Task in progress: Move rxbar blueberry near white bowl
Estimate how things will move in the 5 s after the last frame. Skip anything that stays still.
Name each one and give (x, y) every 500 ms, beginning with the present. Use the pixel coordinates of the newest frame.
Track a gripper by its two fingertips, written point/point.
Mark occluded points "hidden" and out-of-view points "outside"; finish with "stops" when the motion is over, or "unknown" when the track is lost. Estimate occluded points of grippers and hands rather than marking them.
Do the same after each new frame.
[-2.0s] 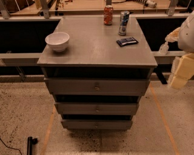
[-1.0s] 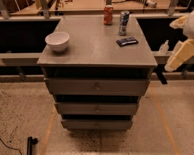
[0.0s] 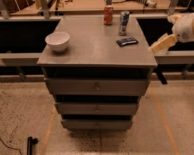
robot gripper: (150, 50)/(168, 18) (146, 49)/(166, 19) (137, 46)/(161, 22) (132, 46)/(156, 28) (130, 45)/(154, 28) (127, 46)/(150, 29) (120, 47)/(142, 32) (117, 46)/(137, 33) (115, 44)/(135, 34) (116, 43)/(130, 35) (118, 43)/(122, 40)

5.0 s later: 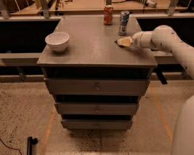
dark blue rxbar blueberry bar: (125, 42) (125, 42) (126, 41) (126, 41) (126, 41) (120, 42) (112, 41) (104, 40) (96, 40) (85, 41) (77, 44)
robot gripper: (118, 43)/(122, 40) (118, 42)/(122, 40) (118, 42)/(122, 40) (119, 42)/(122, 39) (119, 42)/(122, 39) (114, 43)/(117, 40) (107, 43)/(111, 39) (100, 42)/(104, 38) (92, 41)/(96, 37) (82, 43)/(86, 38) (74, 45)/(77, 40)

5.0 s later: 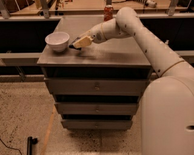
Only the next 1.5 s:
dark blue rxbar blueberry bar: (77, 44) (76, 50) (75, 52) (75, 52)
robot gripper: (74, 45)/(77, 40) (71, 49)/(80, 36) (78, 45)/(91, 29) (90, 39)/(107, 22)

